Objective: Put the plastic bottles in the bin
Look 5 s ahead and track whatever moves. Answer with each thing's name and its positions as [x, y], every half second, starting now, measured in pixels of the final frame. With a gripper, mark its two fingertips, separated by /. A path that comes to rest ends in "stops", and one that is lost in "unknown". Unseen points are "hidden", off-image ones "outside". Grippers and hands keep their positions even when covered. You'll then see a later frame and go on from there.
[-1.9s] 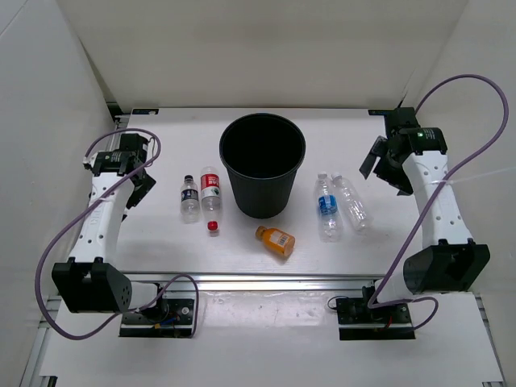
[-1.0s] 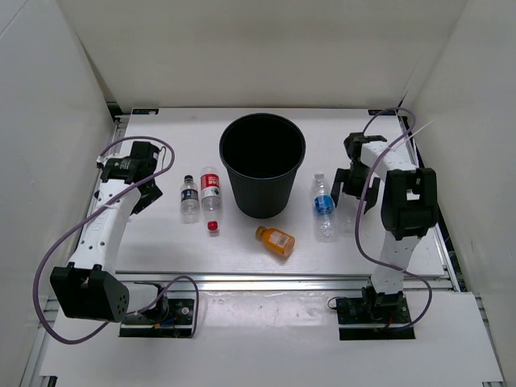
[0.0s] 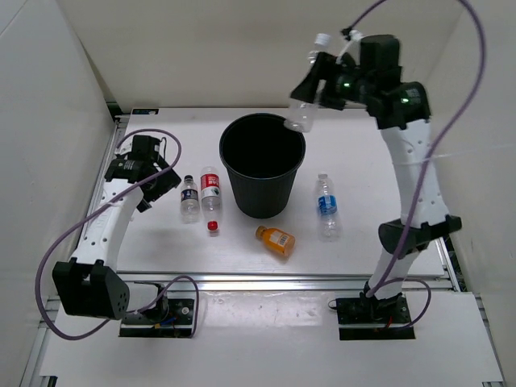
clear unlabeled bottle: [308, 84] hidden [266, 173] [266, 173] [266, 173] [266, 173] [266, 173] [266, 173] [266, 173] [266, 173] hidden
small bottle with dark label: [189, 199] [189, 199] [189, 199] [204, 157] [219, 114] [259, 139] [254, 164] [252, 168] stops
bottle with blue label: [327, 206] [327, 206] [327, 206] [327, 206] [327, 206] [327, 206] [327, 206] [329, 208] [343, 119] [305, 106] [275, 136]
robot's left gripper: [150, 204]/[173, 186] [165, 188]/[185, 171] [174, 197]/[195, 183] [180, 204]/[192, 197] [195, 90]/[210, 82] [238, 132]/[266, 127] [184, 119]/[211, 108] [171, 167]/[193, 151] [174, 194]/[192, 175] [186, 195]/[206, 180] [198, 201]/[218, 190]
robot's right gripper: [292, 95]/[311, 100] [282, 112]/[307, 114] [290, 122]/[315, 123] [290, 126]/[315, 127] [307, 117]/[332, 124] [325, 125]/[348, 141] [318, 185]/[343, 197] [322, 207]/[337, 212] [332, 112]/[346, 121] [279, 112]/[299, 120] [308, 108]/[327, 115]

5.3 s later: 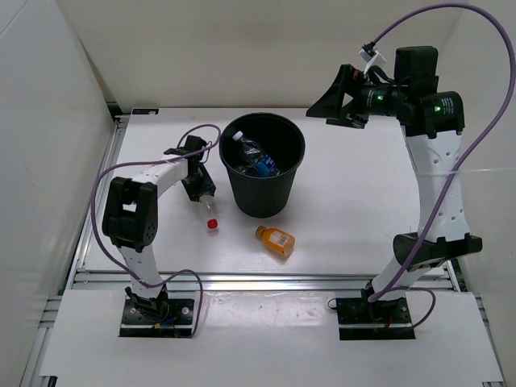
bottle with red label and cap: [205, 196] [225, 147] [254, 114] [283, 150] [277, 162] [271, 162] stops
orange juice bottle: [276, 240] [276, 240] [276, 240] [276, 240] [276, 240] [275, 240] [274, 240] [274, 240] [276, 242] [278, 218] [262, 162]
robot's left gripper: [201, 201]/[211, 196] [174, 114]/[187, 101] [245, 121]/[271, 112] [162, 114]/[190, 94] [144, 208]/[165, 186] [143, 220]/[163, 197] [141, 223]/[162, 200] [139, 230]/[161, 209] [138, 232]/[160, 211] stops
robot's right gripper: [307, 113]/[325, 120] [304, 119]/[323, 128] [305, 120]/[325, 129] [309, 138]/[333, 145] [310, 234]/[336, 235] [291, 239]/[312, 229] [274, 250]/[293, 237] [271, 247]/[289, 232] [272, 248]/[284, 237] [277, 235]/[290, 220] [248, 144]/[264, 130]

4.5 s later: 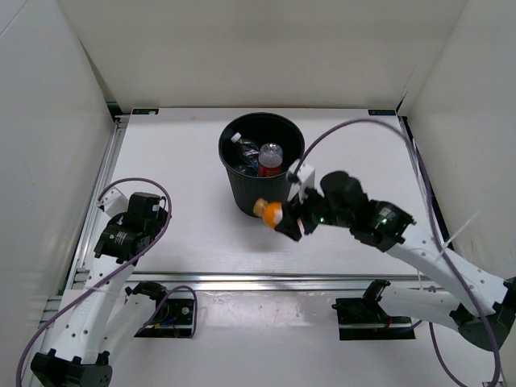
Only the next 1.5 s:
bottle with red label and cap: [270, 162] [270, 164] [273, 164] [261, 168]
orange juice bottle: [278, 216] [261, 156] [261, 140] [260, 152]
robot's left gripper: [139, 238]/[159, 215] [141, 235]/[161, 213] [141, 234]/[162, 212] [137, 226]/[159, 206]
robot's right gripper: [276, 226]/[288, 211] [247, 143]/[263, 129] [251, 132]/[276, 117] [286, 135]/[315, 131]

